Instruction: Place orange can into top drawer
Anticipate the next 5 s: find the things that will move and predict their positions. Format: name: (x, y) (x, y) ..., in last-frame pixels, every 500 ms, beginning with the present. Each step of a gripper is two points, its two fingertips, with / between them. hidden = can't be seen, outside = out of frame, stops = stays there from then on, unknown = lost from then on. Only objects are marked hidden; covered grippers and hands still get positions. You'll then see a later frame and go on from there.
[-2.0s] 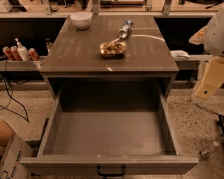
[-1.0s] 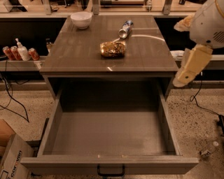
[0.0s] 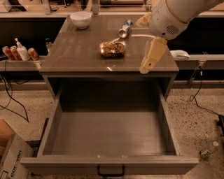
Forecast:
robot gripper: (143, 72)/(137, 23) (142, 73)/(137, 25) (134, 73)/(132, 28) (126, 71)/(126, 30) (123, 68)/(123, 30) (120, 65)/(121, 31) (118, 63)/(119, 31) (116, 63)/(117, 34) (114, 61)/(114, 39) (112, 58)/(112, 43) (113, 57)/(112, 44)

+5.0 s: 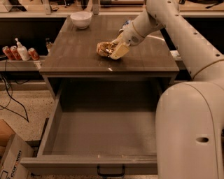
orange can: (109, 50) (108, 46) (106, 42) (101, 44) (100, 50) (102, 57) (103, 67) (105, 79) (106, 89) (107, 97) (106, 104)
robot gripper: (113, 57)/(112, 44) (112, 53)/(110, 39) (111, 50)/(109, 35) (107, 53)/(104, 37) (106, 59)/(103, 41) (108, 66)/(105, 48) (108, 76)/(106, 57) (110, 88)/(108, 70) (111, 98)/(111, 80) (111, 106)/(112, 89) (110, 113)/(112, 97)

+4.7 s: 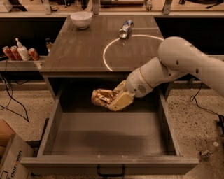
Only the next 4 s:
orange can: (106, 100) (106, 106) (106, 113) (105, 119) (104, 123) (104, 127) (105, 129) stops
robot gripper: (111, 108)/(112, 92) (110, 115)/(112, 100) (109, 122)/(112, 107) (108, 128)/(111, 113) (106, 132)/(110, 117) (106, 136)/(110, 121) (106, 138)/(111, 123) stops

